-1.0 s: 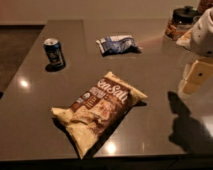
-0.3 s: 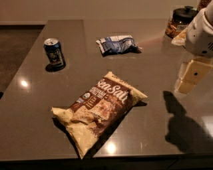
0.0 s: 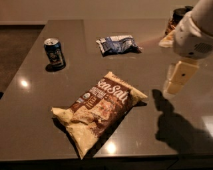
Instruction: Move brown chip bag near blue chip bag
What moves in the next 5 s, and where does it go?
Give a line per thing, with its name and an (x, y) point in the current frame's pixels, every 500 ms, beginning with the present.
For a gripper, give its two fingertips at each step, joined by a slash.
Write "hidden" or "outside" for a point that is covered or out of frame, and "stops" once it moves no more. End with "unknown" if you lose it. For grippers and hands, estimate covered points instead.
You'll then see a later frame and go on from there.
brown chip bag: (98, 110) (98, 110) (98, 110) (98, 109) (98, 106) (102, 96) (113, 80) (124, 62) (131, 49) (133, 48) (132, 57)
robot gripper: (167, 97)/(160, 44) (143, 103)/(131, 52) (130, 111)/(117, 63) (122, 115)/(109, 74) (115, 106)/(109, 85) (117, 94)/(113, 82) (126, 75)/(123, 66) (135, 58)/(132, 49) (140, 44)/(137, 37) (142, 42)/(140, 35) (140, 45)/(138, 37)

